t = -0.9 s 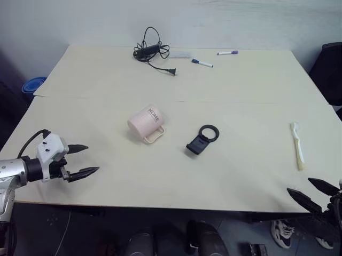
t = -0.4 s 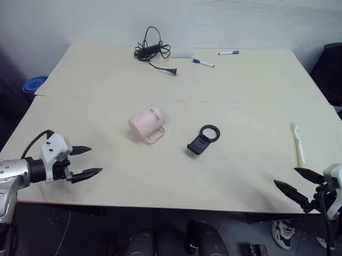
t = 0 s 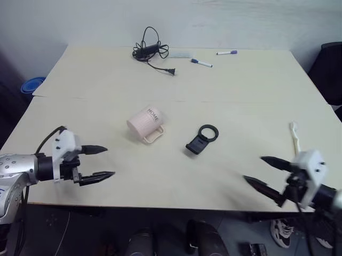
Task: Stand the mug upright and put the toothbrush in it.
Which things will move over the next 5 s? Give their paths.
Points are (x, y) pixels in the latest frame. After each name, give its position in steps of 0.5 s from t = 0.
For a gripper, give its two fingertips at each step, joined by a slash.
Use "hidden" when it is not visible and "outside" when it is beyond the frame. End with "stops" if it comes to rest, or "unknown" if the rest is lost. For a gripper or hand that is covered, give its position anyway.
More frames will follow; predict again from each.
pink mug: (145, 124) (145, 124) (145, 124) (145, 124) (145, 124) (145, 124) (145, 124) (144, 118) (142, 118) (178, 112) (193, 114)
black plastic bracket with ring: (203, 140) (203, 140) (203, 131) hidden hidden hidden hidden hidden hidden hidden hidden
left gripper: (108, 149)/(115, 173) (130, 158)/(128, 190) (134, 149)/(133, 180) (154, 141)/(152, 170) (166, 135)/(164, 163) (164, 130)/(169, 154) (157, 126)/(163, 148) (152, 124)/(157, 141) (151, 124)/(154, 131) (186, 121)/(190, 124) (200, 127)/(205, 132)
right gripper: (260, 157)/(243, 176) (197, 138)/(185, 162) (193, 128)/(189, 131) outside outside (300, 122)/(283, 132) (262, 126)/(251, 142) (248, 130)/(239, 148) (241, 134)/(233, 153) (253, 129)/(240, 150) (261, 125)/(244, 146)

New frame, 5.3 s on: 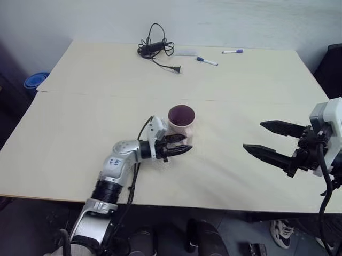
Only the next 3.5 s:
white and yellow toothbrush: (298, 145) (298, 145) (295, 142) (290, 139) (243, 107) (182, 81) (177, 98) (183, 112)
left gripper: (187, 137)/(192, 147) (146, 143)/(148, 168) (137, 132)/(134, 167) (143, 119)/(139, 155) (125, 107)/(128, 137) (106, 99)/(115, 124) stops
right gripper: (260, 124)/(243, 145) (276, 123)/(268, 131) (284, 127)/(281, 129) (283, 130)/(280, 133) (239, 100)/(237, 102) (181, 74)/(177, 76) (185, 83)/(178, 93) (201, 89)/(190, 107)

